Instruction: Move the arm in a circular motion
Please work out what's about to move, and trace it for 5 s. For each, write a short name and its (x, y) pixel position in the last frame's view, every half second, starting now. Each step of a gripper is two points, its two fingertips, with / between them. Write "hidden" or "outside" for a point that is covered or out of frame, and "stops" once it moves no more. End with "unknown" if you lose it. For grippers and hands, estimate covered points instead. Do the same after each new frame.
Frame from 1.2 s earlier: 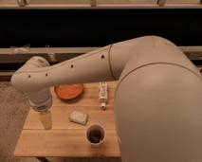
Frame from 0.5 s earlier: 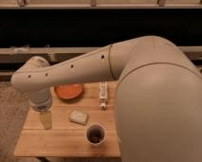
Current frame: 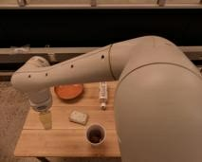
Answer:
robot's right gripper: (48, 129)/(43, 106) (48, 129)/(43, 106) (47, 129)/(43, 105) (51, 117)/(46, 97) (68, 100)/(64, 84) (91, 94)/(90, 78) (112, 99)/(112, 81) (115, 118)/(116, 95) (92, 133)/(91, 105) (66, 129)/(62, 104) (50, 116)/(43, 96)

